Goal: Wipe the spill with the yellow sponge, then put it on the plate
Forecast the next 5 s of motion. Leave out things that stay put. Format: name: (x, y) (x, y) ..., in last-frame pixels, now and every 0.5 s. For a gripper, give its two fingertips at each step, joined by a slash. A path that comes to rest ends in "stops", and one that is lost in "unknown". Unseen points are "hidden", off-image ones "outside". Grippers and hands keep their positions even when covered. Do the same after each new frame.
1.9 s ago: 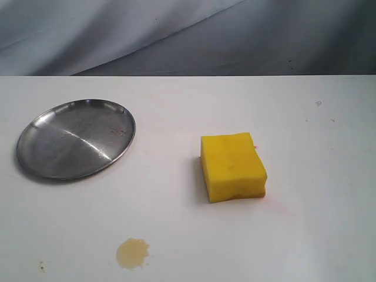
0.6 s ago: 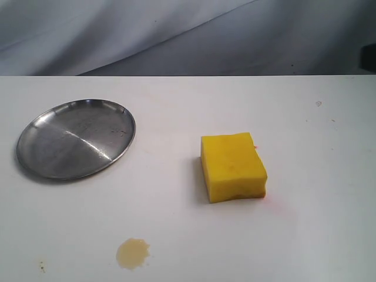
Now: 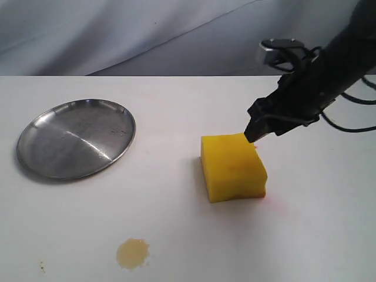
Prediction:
yellow sponge: (233, 167) (233, 167) (227, 161) (98, 244) (137, 235) (193, 212) (206, 208) (126, 240) (208, 205) (257, 202) (170, 240)
robot's right gripper: (247, 138)/(272, 132) (232, 167)/(256, 161) (240, 163)/(243, 161) (105, 239)/(109, 235) (127, 235)/(130, 230) (213, 208)/(215, 205) (227, 201)/(229, 199) (119, 236)/(121, 233) (210, 189)/(212, 186) (273, 198)/(275, 196) (189, 243)/(191, 240)

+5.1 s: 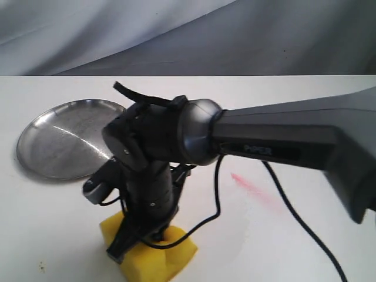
yellow sponge: (148, 247) (175, 192) (258, 207) (106, 210) (83, 73) (90, 103) (96, 132) stops
robot's right gripper: (160, 242)/(163, 239) (178, 189)/(180, 188) (264, 206)/(267, 204) (116, 206)/(119, 204) (95, 80)/(98, 79) (101, 103)/(108, 102) (83, 107)/(119, 103) (126, 105)/(127, 104) (232, 124)/(232, 124) (351, 147)/(351, 147) outside

